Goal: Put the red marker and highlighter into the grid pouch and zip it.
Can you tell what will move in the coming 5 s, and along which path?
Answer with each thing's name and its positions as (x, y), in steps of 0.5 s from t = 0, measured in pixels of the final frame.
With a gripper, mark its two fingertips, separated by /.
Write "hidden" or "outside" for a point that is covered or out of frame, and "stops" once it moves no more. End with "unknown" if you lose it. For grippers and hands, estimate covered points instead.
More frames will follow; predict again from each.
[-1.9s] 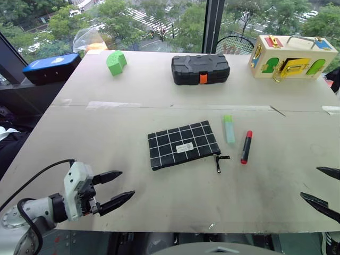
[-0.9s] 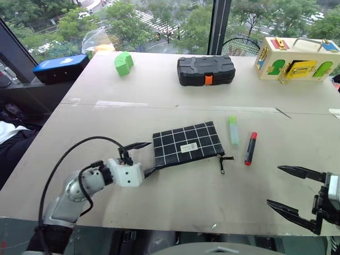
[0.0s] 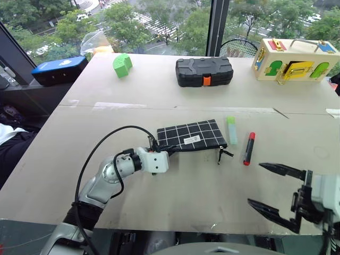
black grid pouch: (192, 136) (191, 125) (195, 124) (198, 126) (195, 129) (195, 131) (196, 132) (196, 132) (197, 133) (198, 133) (197, 130)
left gripper: (177, 146)/(178, 149) (177, 132)/(177, 134) (180, 128)/(180, 131) (181, 126)/(181, 129) (182, 135)/(182, 137) (184, 137)/(184, 139) (184, 140)/(184, 142) (184, 140)/(184, 142) (184, 135)/(184, 138) (184, 131)/(184, 133) (185, 129)/(185, 132)
right gripper: (259, 164)/(248, 200) (222, 134)/(214, 143) (218, 131)/(216, 132) (214, 135)/(211, 137) (212, 137)/(210, 138) (211, 140)/(209, 142) (211, 140)/(209, 142) (208, 142)/(206, 144) (205, 146)/(203, 149) (201, 151)/(199, 154) (206, 149)/(204, 152)

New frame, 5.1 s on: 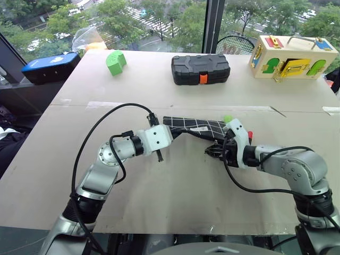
black grid pouch: (197, 129) (191, 125) (201, 128) (203, 124) (204, 123) (204, 123) (202, 124) (201, 127) (201, 128) (202, 127) (207, 129)
left gripper: (185, 129)/(185, 131) (182, 125)/(183, 127) (184, 130)/(185, 132) (186, 126)/(187, 129) (188, 126)/(188, 129) (188, 127)/(189, 130) (187, 130)/(187, 132) (186, 130)/(186, 132) (186, 130)/(187, 132) (188, 129)/(188, 131) (192, 133)/(192, 135)
right gripper: (207, 149)/(205, 151) (194, 146)/(192, 149) (211, 142)/(200, 148) (216, 127)/(209, 132) (215, 129)/(208, 133) (212, 129)/(208, 131) (210, 129)/(208, 131) (199, 130)/(197, 132) (193, 133)/(191, 135) (188, 132)/(186, 134) (195, 133)/(194, 135)

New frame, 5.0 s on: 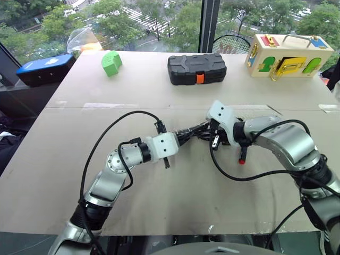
black grid pouch: (207, 129) (207, 130) (209, 128) (204, 126) (198, 124) (192, 121) (193, 122) (201, 123) (201, 123) (192, 120) (196, 123)
red-capped black marker: (244, 147) (245, 147) (246, 147) (246, 147) (247, 148) (247, 148) (246, 147) (242, 131) (212, 125) hidden hidden
left gripper: (192, 133)/(192, 135) (190, 132)/(191, 134) (192, 130)/(192, 132) (193, 129)/(194, 131) (186, 127)/(186, 129) (178, 126)/(179, 128) (178, 126)/(178, 128) (184, 124)/(184, 126) (186, 125)/(186, 128) (178, 126)/(178, 128) (180, 126)/(181, 128)
right gripper: (195, 133)/(194, 135) (196, 135)/(195, 137) (219, 128)/(216, 130) (212, 128)/(208, 132) (231, 121)/(220, 132) (250, 114)/(231, 133) (250, 150)/(243, 151) (249, 132)/(245, 139) (208, 121)/(207, 127) (206, 111)/(205, 123) (215, 117)/(213, 128)

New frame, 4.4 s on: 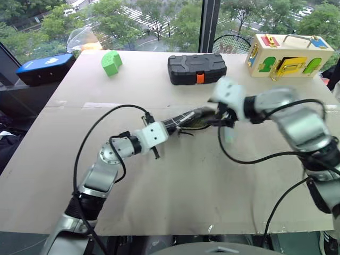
black grid pouch: (191, 120) (195, 122) (199, 124) (203, 126) (205, 127) (199, 123) (199, 121) (200, 122) (200, 123) (201, 124) (205, 124)
green highlighter: (228, 130) (225, 129) (223, 129) (218, 130) (207, 127) (205, 123) hidden hidden hidden hidden hidden
left gripper: (177, 126)/(178, 128) (180, 126)/(180, 128) (182, 126)/(183, 128) (186, 127)/(186, 130) (192, 129)/(193, 131) (183, 124)/(183, 126) (180, 123)/(180, 126) (180, 125)/(180, 127) (180, 125)/(181, 128) (181, 125)/(181, 128) (184, 127)/(185, 129)
right gripper: (205, 110)/(204, 122) (213, 116)/(211, 127) (221, 122)/(218, 132) (226, 128)/(223, 137) (200, 123)/(195, 134) (196, 132)/(186, 144) (185, 131)/(177, 137) (180, 127)/(176, 131) (181, 126)/(179, 129) (190, 125)/(189, 128) (233, 124)/(231, 126)

